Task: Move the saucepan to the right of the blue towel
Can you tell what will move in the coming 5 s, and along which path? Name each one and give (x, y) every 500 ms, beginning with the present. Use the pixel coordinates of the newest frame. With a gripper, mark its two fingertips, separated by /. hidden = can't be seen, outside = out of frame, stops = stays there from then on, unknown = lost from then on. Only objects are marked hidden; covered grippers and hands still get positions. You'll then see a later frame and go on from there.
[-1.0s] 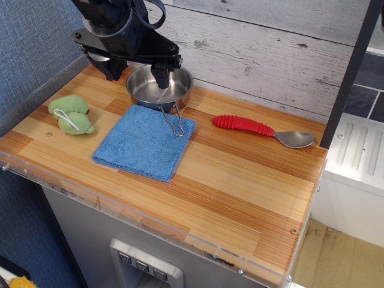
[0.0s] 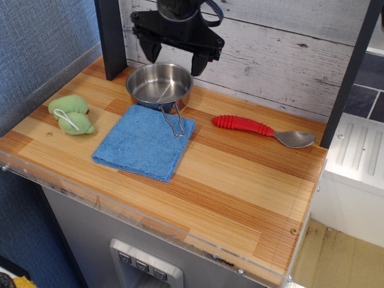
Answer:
small steel saucepan: (160, 91) (160, 91) (160, 91) (160, 91) (159, 90) (153, 85) (145, 65) (137, 45) (162, 71) (194, 124) (211, 171)
black robot gripper: (152, 62)/(196, 76) (157, 72)/(198, 86) (161, 82)/(200, 96) (166, 89)/(199, 101) (174, 93)/(190, 100) (177, 90)/(184, 96) (171, 70)/(179, 76) (166, 51)/(174, 57) (194, 76)/(203, 82) (228, 129)/(239, 133) (245, 176)/(257, 181)

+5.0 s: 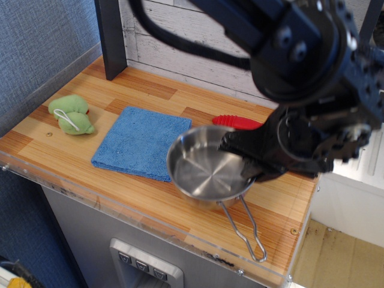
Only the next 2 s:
small steel saucepan: (211, 171) (214, 184) stops
black robot gripper: (245, 176)/(257, 181) (244, 186)/(262, 191) (243, 178)/(274, 188) (240, 159)/(290, 174) (247, 132)/(302, 144)

